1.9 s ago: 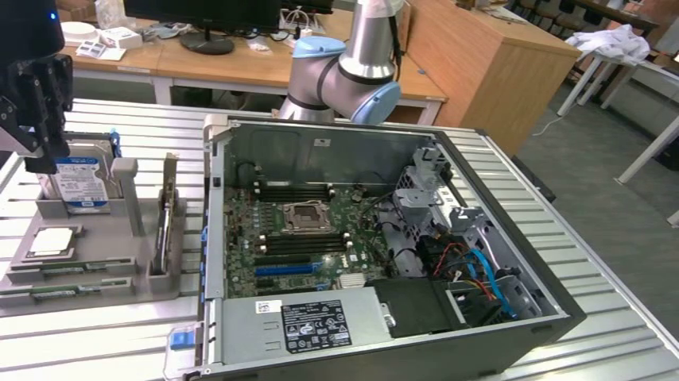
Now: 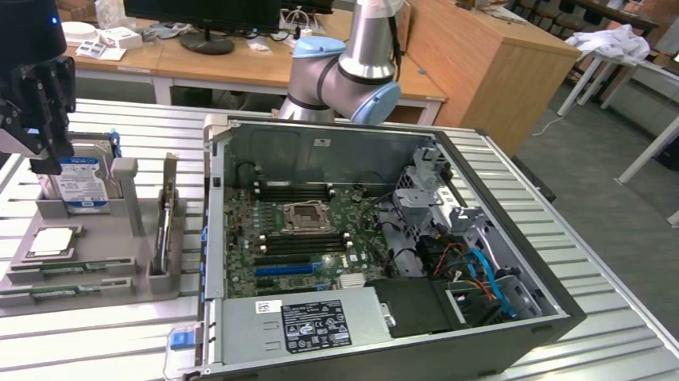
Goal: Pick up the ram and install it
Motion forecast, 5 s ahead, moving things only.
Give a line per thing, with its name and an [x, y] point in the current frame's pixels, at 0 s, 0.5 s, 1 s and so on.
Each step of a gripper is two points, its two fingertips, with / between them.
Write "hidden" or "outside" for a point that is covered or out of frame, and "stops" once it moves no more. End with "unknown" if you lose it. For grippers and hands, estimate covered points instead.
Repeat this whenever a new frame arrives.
gripper: [62, 156]/[51, 171] [62, 156]/[51, 171] [62, 156]/[51, 171] [62, 156]/[51, 171] [62, 156]/[51, 171] [62, 158]/[52, 173] [63, 161]/[53, 175] [64, 162]/[54, 178] [65, 165]/[55, 180] [67, 171]/[57, 186] [67, 173]/[58, 188]

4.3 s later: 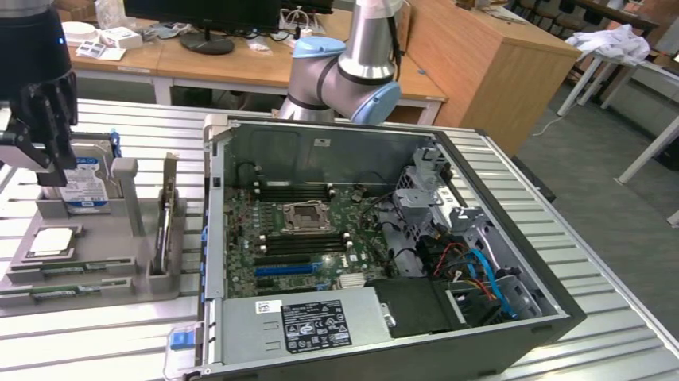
gripper: [66, 168]/[56, 183] [67, 173]/[58, 188] [68, 174]/[59, 189] [68, 177]/[59, 192] [68, 179]/[59, 194] [69, 181]/[60, 196] [69, 183]/[60, 198] [70, 189]/[62, 204] [71, 191]/[63, 207] stops

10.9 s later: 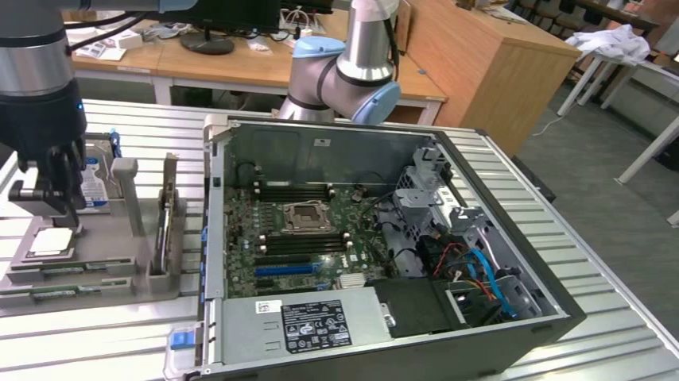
gripper: [76, 208]/[69, 224] [76, 209]/[69, 225] [76, 210]/[69, 226] [76, 211]/[70, 227] [77, 214]/[70, 229] [77, 216]/[71, 231] [78, 218]/[72, 233] [79, 220]/[73, 235] stops

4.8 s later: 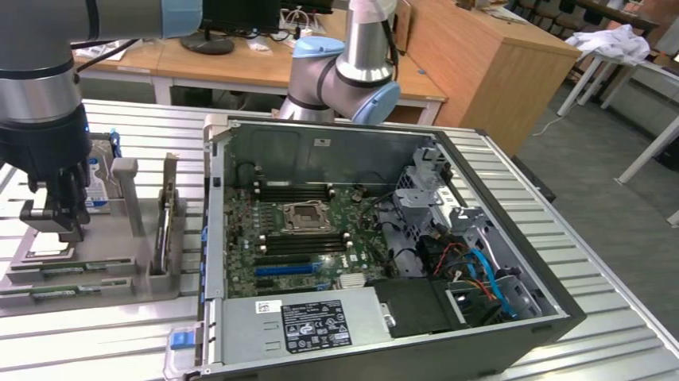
gripper: [79, 223]/[74, 239] [80, 223]/[74, 239] [78, 226]/[72, 241] [77, 228]/[71, 244] [76, 230]/[70, 246] [74, 233]/[68, 249] [73, 235]/[67, 252] [72, 237]/[66, 253] stops

